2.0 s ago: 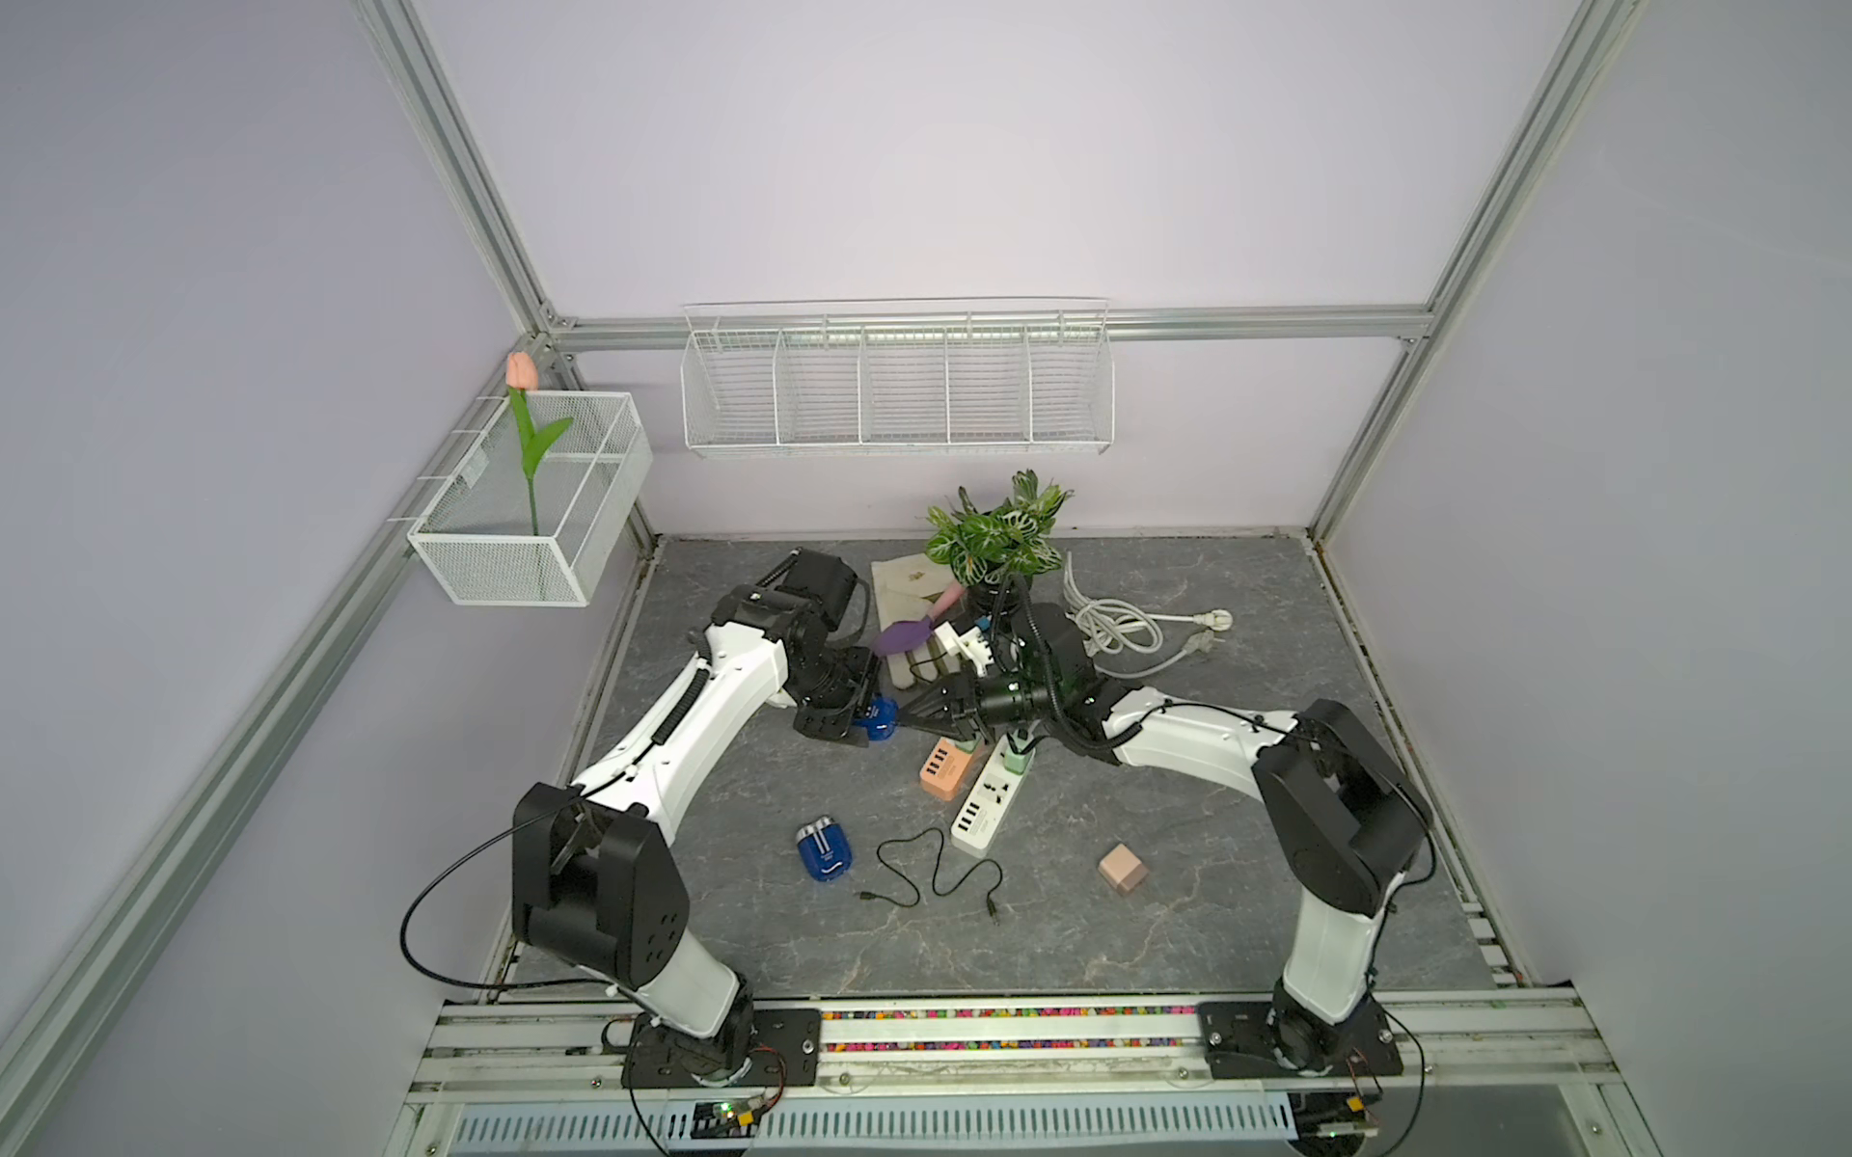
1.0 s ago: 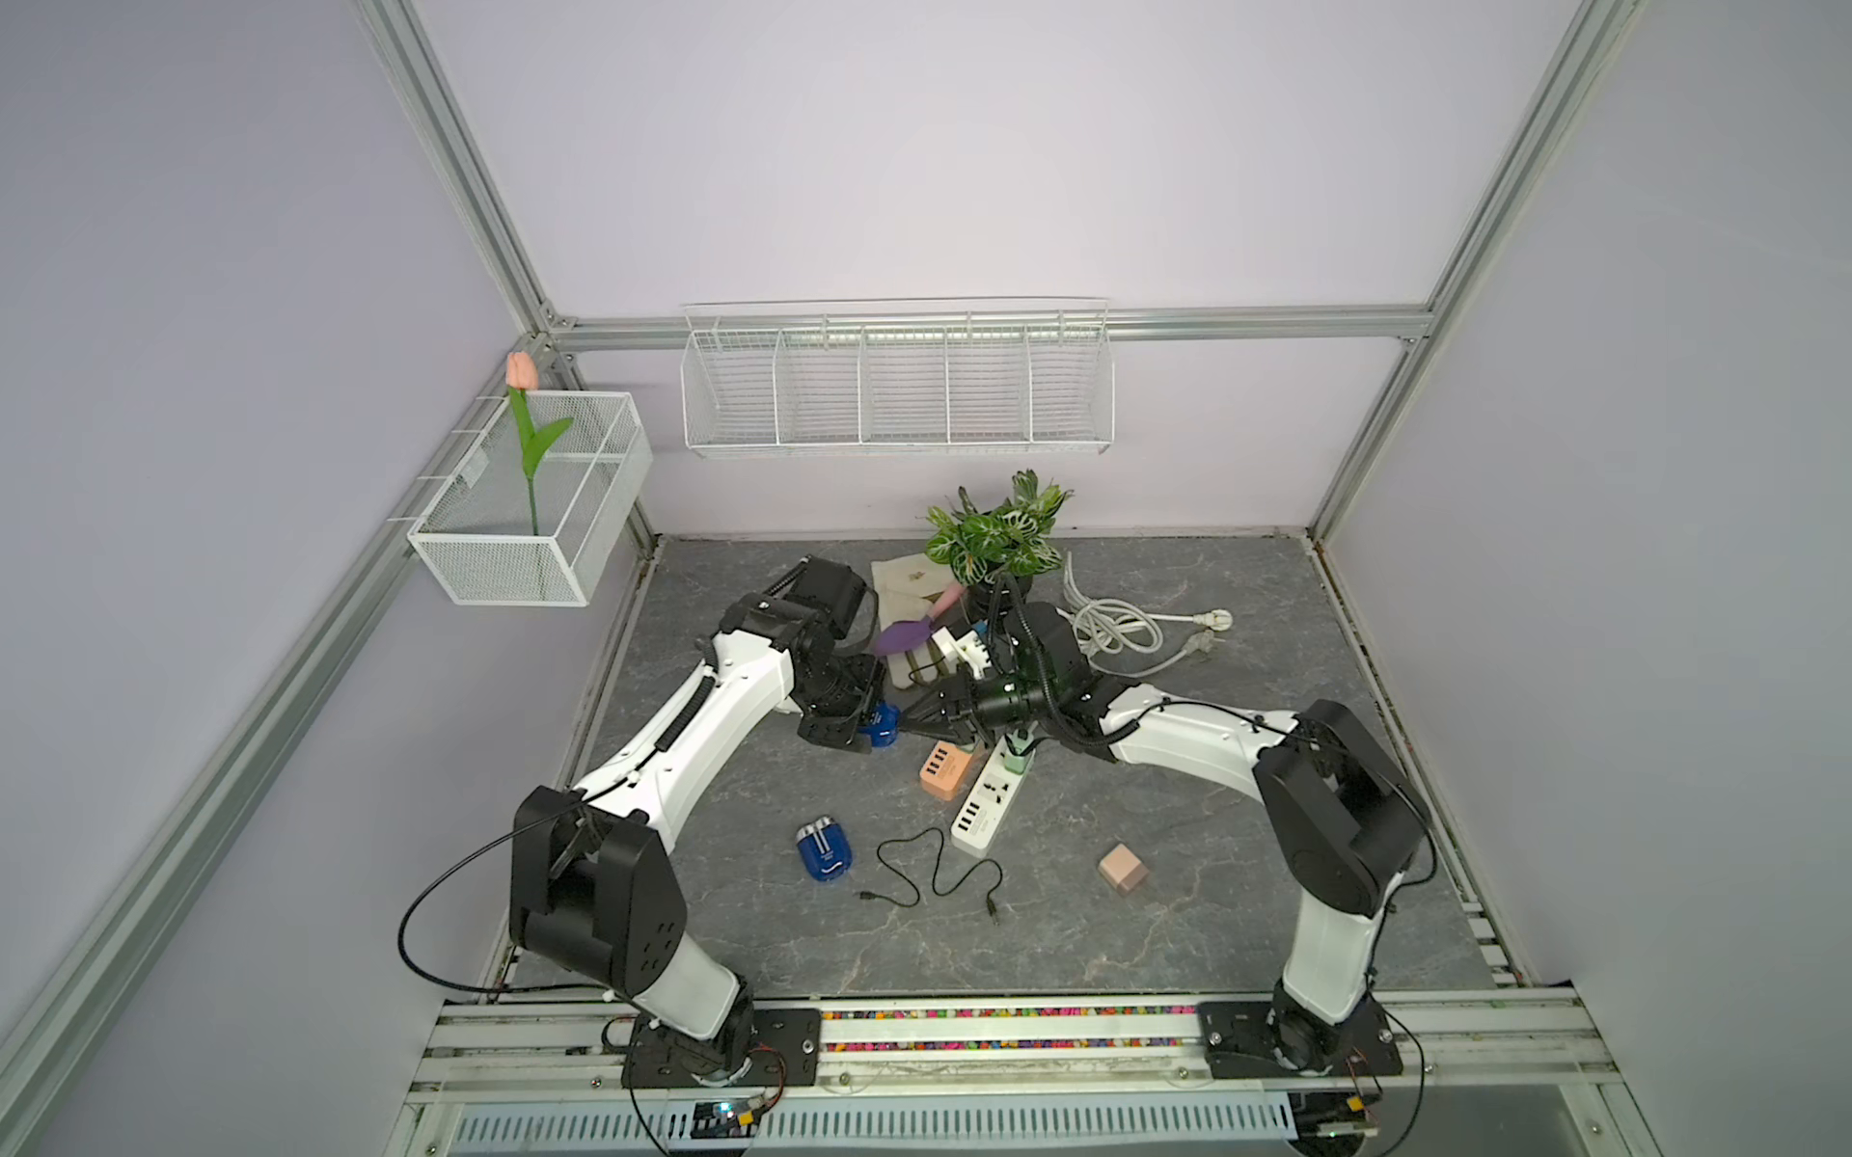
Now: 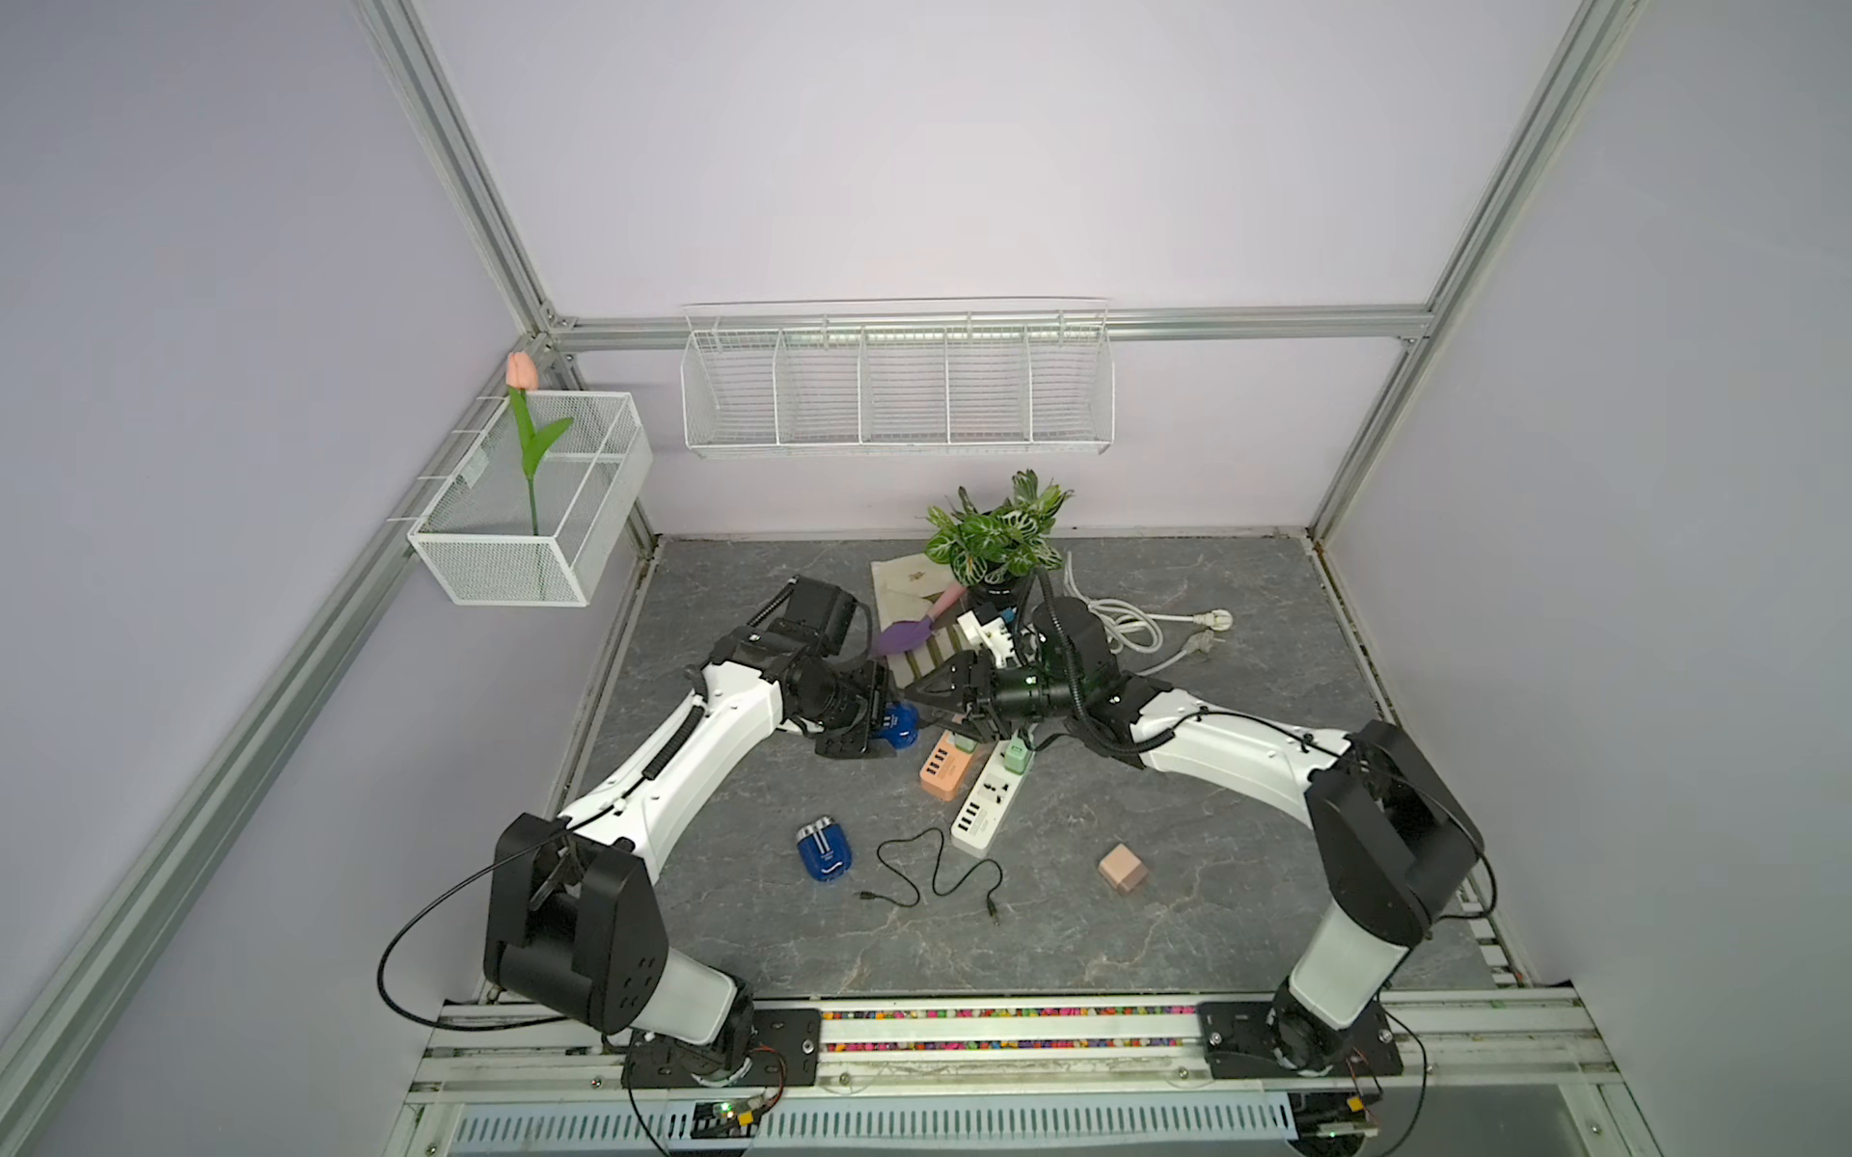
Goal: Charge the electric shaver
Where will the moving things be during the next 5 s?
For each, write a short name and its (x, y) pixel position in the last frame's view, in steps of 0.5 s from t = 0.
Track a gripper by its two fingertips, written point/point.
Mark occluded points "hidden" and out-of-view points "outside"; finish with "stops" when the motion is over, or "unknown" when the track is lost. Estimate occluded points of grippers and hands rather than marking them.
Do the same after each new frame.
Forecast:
blue electric shaver: (891, 726) (842, 712) (813, 760) (808, 779) (810, 781) hidden hidden hidden hidden (810, 781) (810, 781)
black charging cable: (932, 871) (932, 871) (932, 871) (932, 871) (932, 871) (932, 871) (932, 871) (924, 868) (926, 843) (939, 748) (923, 732)
robot's left gripper: (893, 751)/(897, 708) (840, 738)/(841, 695) (806, 790)/(809, 748) (801, 805)/(806, 765) (801, 811)/(809, 743) (839, 745)/(864, 695) (840, 825)/(864, 782) (841, 825)/(866, 784) (874, 811)/(892, 761) (937, 747)/(949, 685) (953, 727)/(964, 675)
robot's right gripper: (906, 693)/(922, 715) (928, 701)/(952, 725) (969, 686)/(993, 709) (979, 698)/(1004, 722) (1015, 708)/(1042, 734) (1055, 822)/(1075, 832) (987, 919)/(1010, 915) (975, 908)/(983, 906) (988, 850)/(992, 848) (984, 742)/(987, 738) (965, 706)/(967, 701)

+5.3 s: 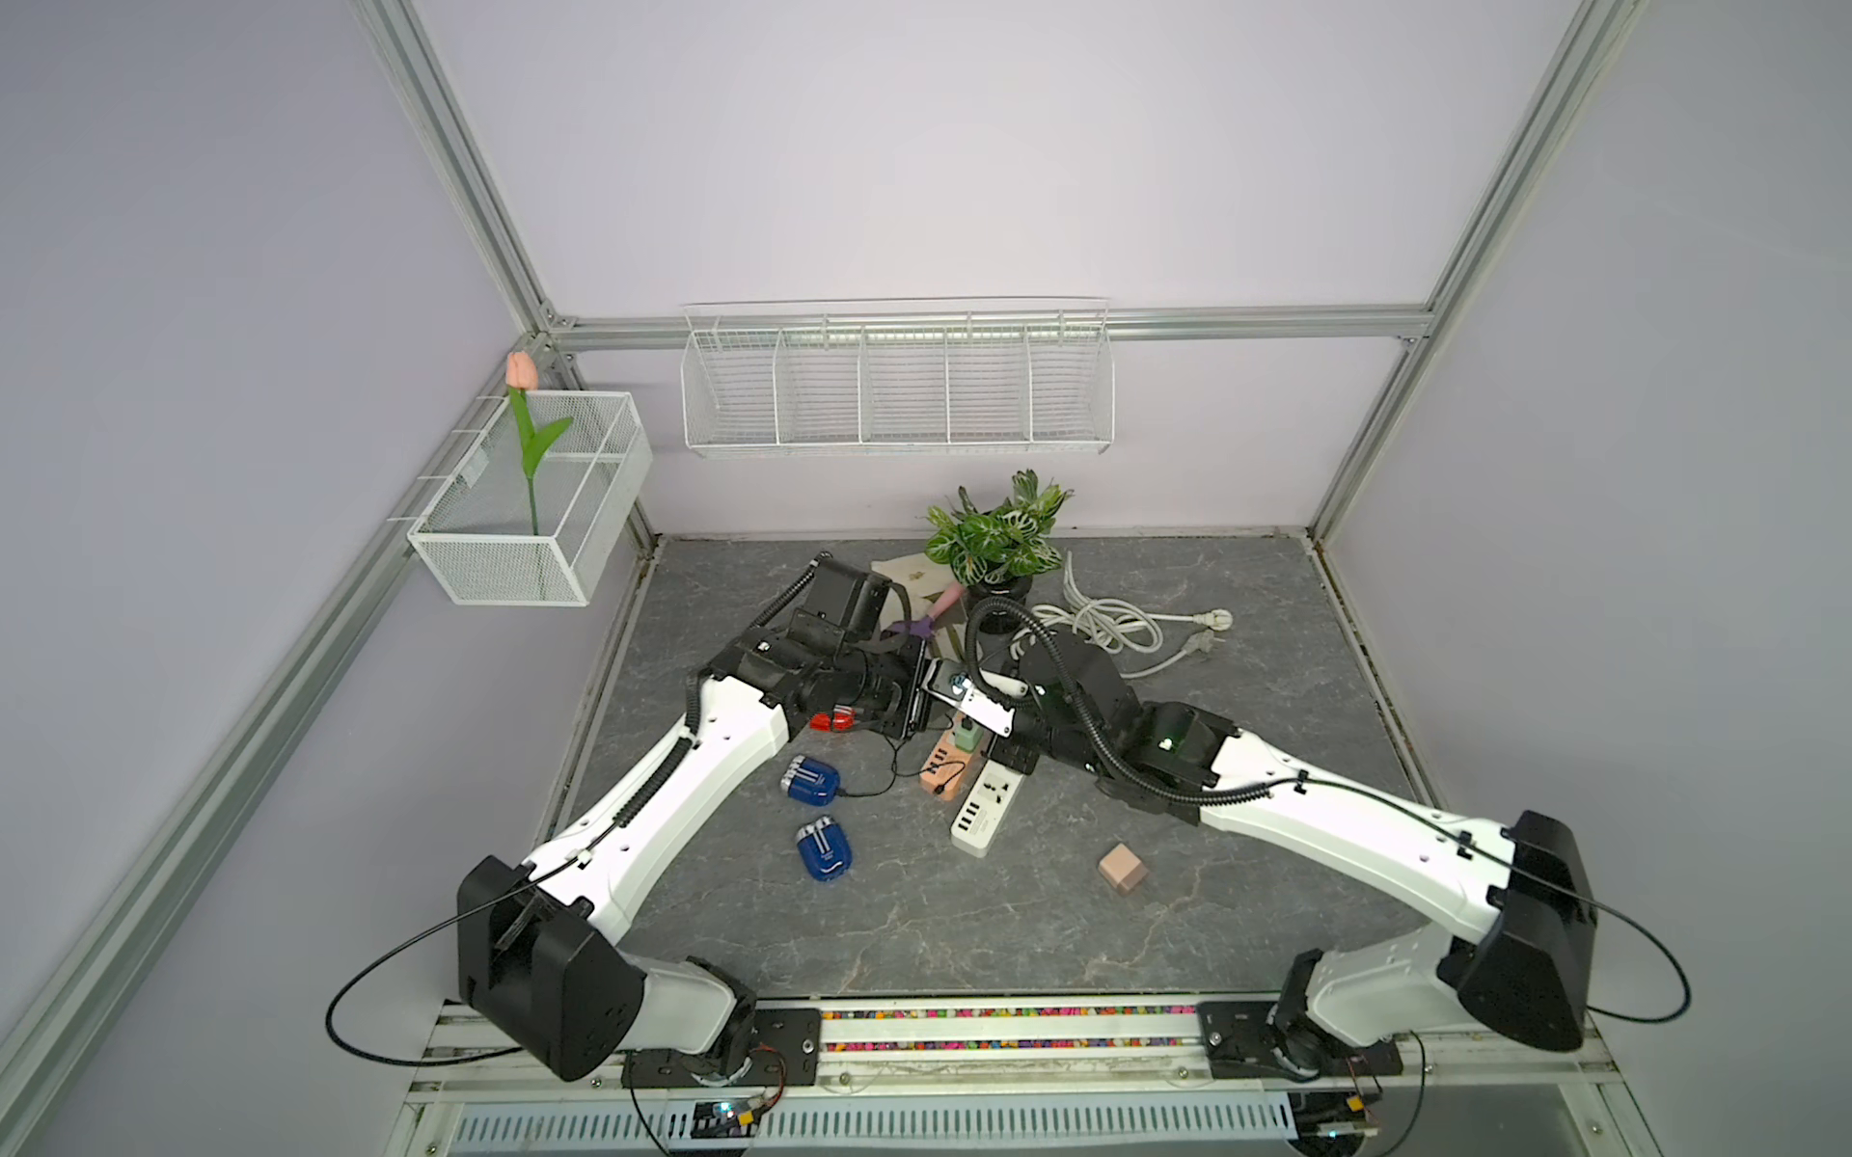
black charging cable: (917, 729) (923, 723) (915, 662) (907, 665) stops
robot's left gripper: (960, 702)/(963, 689) (954, 680)/(954, 679) (943, 597)/(943, 595) (949, 589)/(949, 588) stops
robot's right gripper: (964, 697)/(966, 692) (965, 708)/(996, 657) (987, 584)/(1011, 614) (983, 556)/(980, 593) (969, 572)/(969, 597) (976, 578)/(976, 583) (976, 577)/(976, 581) (978, 581)/(978, 584) (979, 579)/(979, 582) (980, 577)/(979, 590) (1067, 708)/(1077, 763)

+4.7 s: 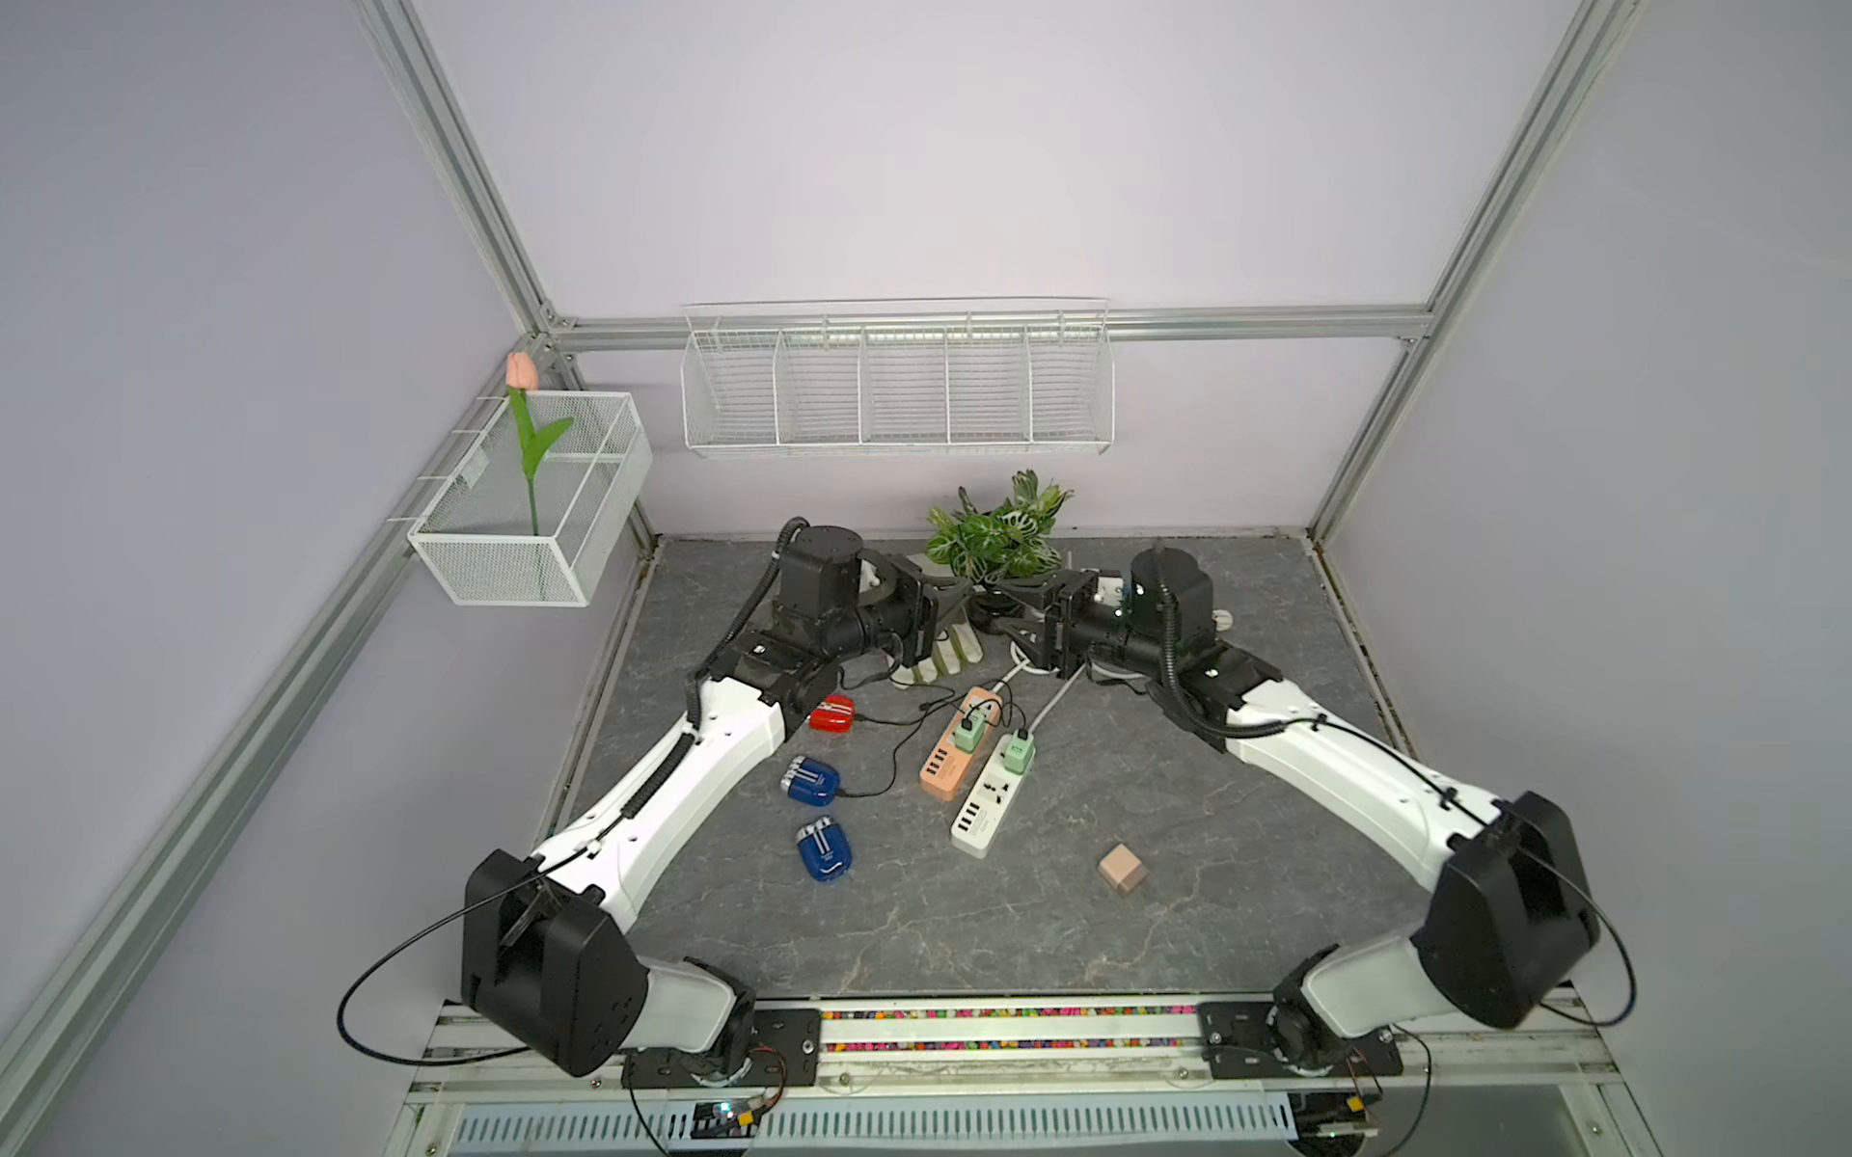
pink charger cube: (1123, 868) (1123, 868) (1123, 868) (1117, 853) (1110, 839) (1105, 827) (1105, 824) (1103, 806) (1063, 686) (999, 589) (982, 570)
robot's right gripper: (1000, 583)/(999, 620) (1094, 823)/(1115, 890) (1108, 825)/(1123, 896) (1126, 779)/(1135, 842) (1103, 798)/(1136, 856) (1091, 801)/(1125, 845) (1091, 815)/(1120, 850) (1094, 821)/(1114, 847) (1065, 654)/(1072, 683) (997, 564)/(992, 592) (988, 548)/(980, 576)

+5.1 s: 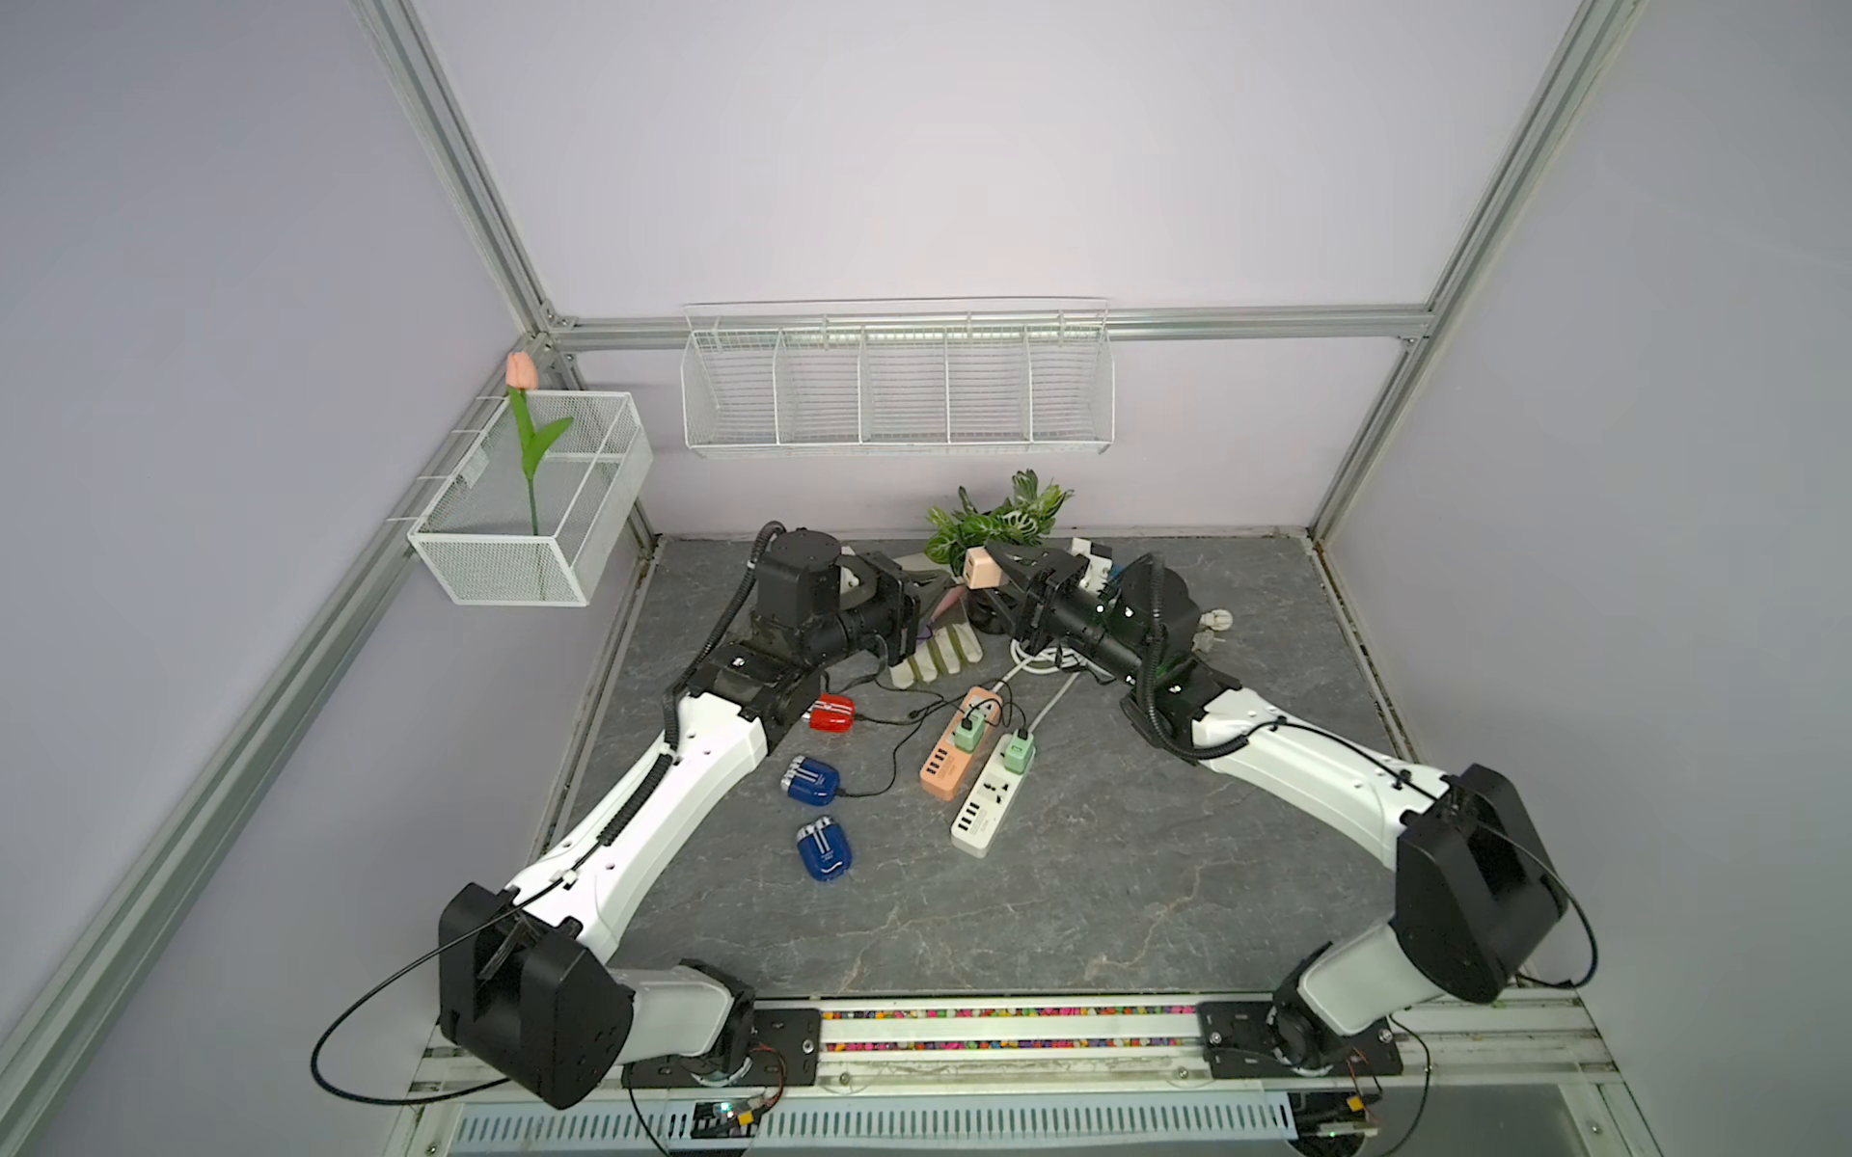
black charging cable: (906, 662) (906, 665) (909, 667) (912, 666) (913, 664) (913, 676) (909, 703) (919, 705) (923, 702) (907, 729) (909, 807)
pink charger cube: (981, 567) (978, 578) (980, 582) (982, 580) (984, 577) (985, 594) (986, 620) (984, 625) (979, 627) (967, 649) (989, 727)
robot's left gripper: (946, 582)/(946, 578) (945, 585)/(946, 581) (949, 593)/(950, 589) (953, 584)/(954, 581) (963, 585)/(964, 582) (938, 631)/(968, 595) (901, 611)/(953, 611) (956, 620)/(986, 625) (977, 621)/(989, 623) (939, 634)/(955, 635) (963, 748)/(980, 753)
robot's right gripper: (987, 546)/(980, 574) (982, 557)/(976, 586) (979, 564)/(974, 594) (981, 555)/(974, 585) (983, 556)/(977, 587) (975, 588)/(974, 621) (976, 601)/(977, 636) (975, 601)/(974, 636) (978, 605)/(976, 640) (1065, 587)/(1082, 643) (1079, 639)/(1116, 679)

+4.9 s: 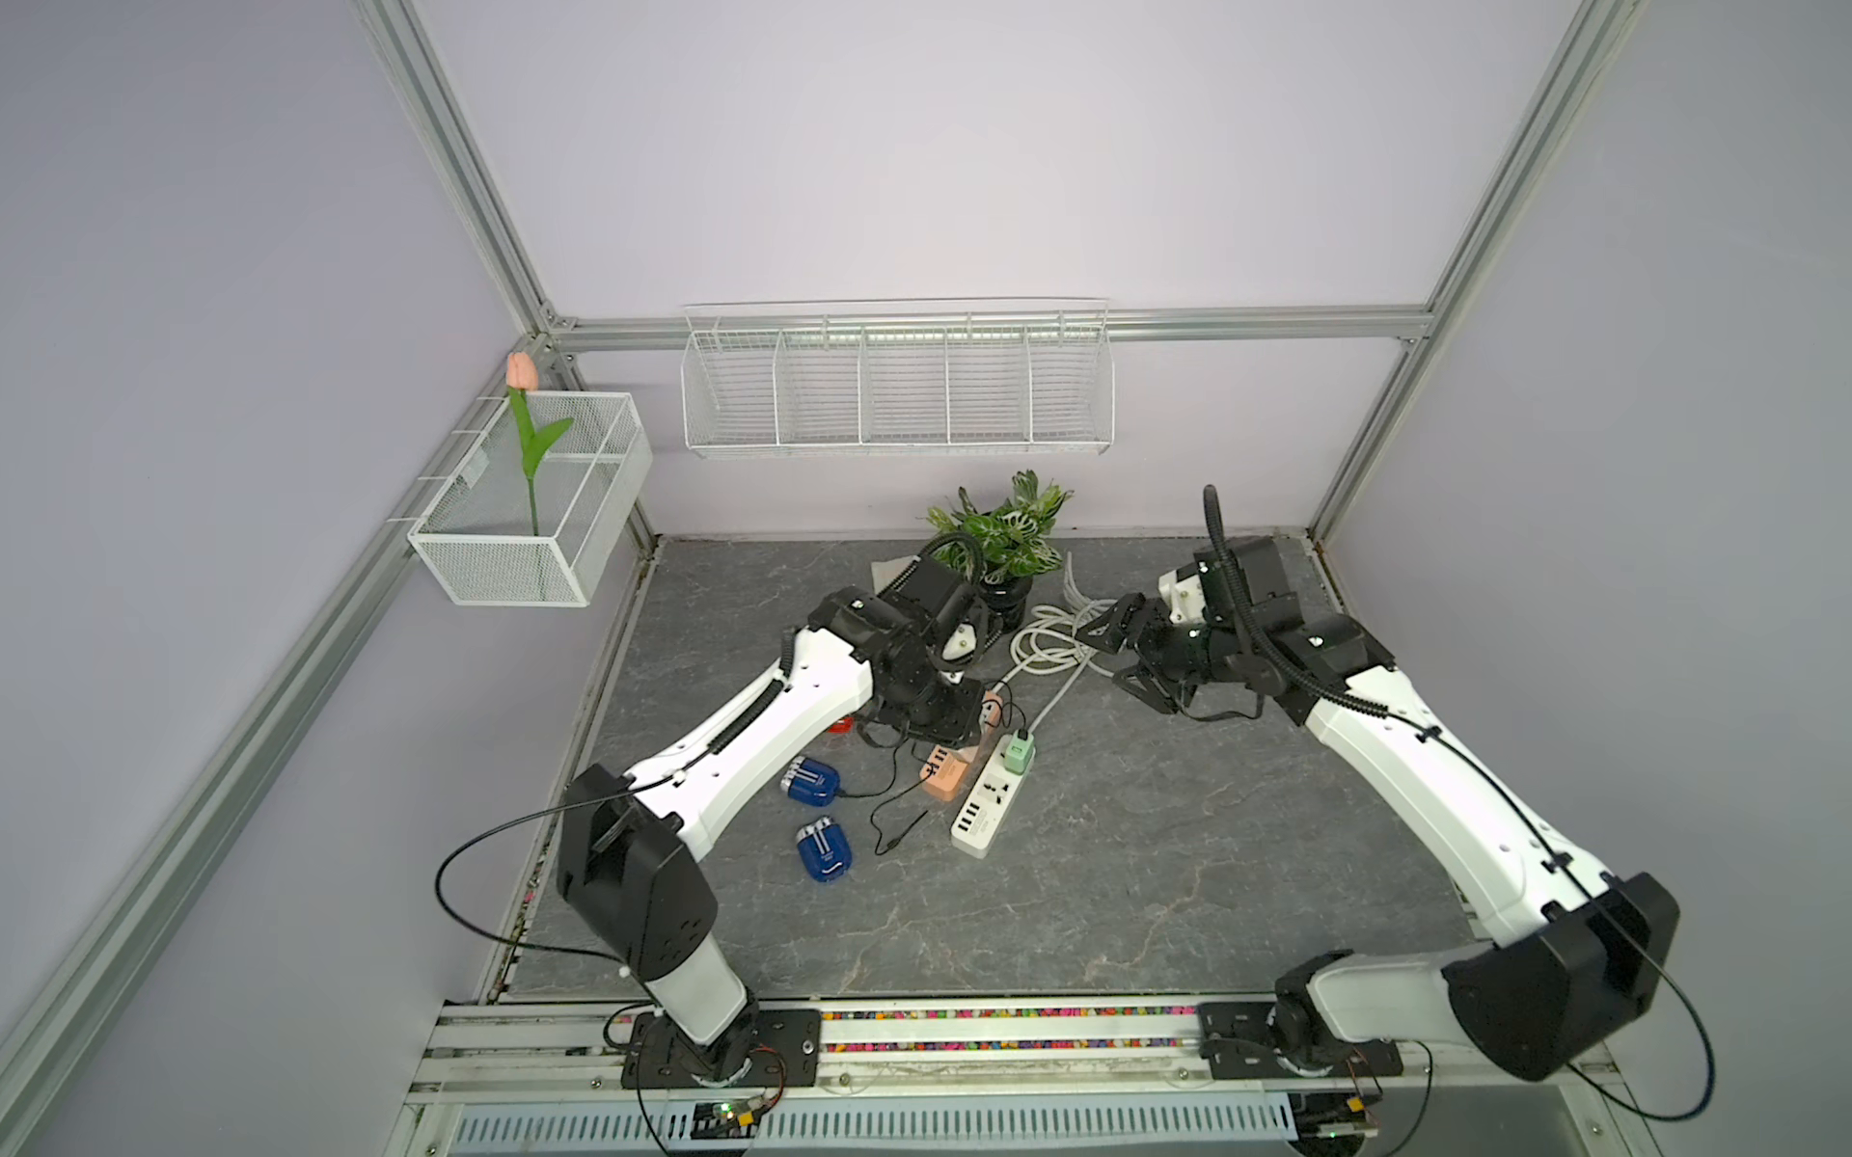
black charging cable: (903, 801) (935, 830) stops
pink charger cube: (990, 712) (987, 787) stops
robot's left gripper: (957, 734)/(973, 738) (979, 776)/(996, 783) (992, 770)/(1007, 776) (994, 774)/(1009, 781) (996, 779)/(1012, 786) (998, 781)/(1013, 789) (985, 776)/(1022, 792) (923, 738)/(962, 728) (898, 841)/(905, 808) (897, 849)/(901, 814) (896, 859)/(900, 830)
robot's right gripper: (1078, 634)/(1113, 675) (1088, 670)/(1126, 703) (1122, 732)/(1162, 753) (1139, 765)/(1181, 788) (1139, 766)/(1182, 790) (1139, 764)/(1181, 788) (1137, 763)/(1181, 788) (1106, 740)/(1155, 753) (1043, 712)/(1089, 709) stops

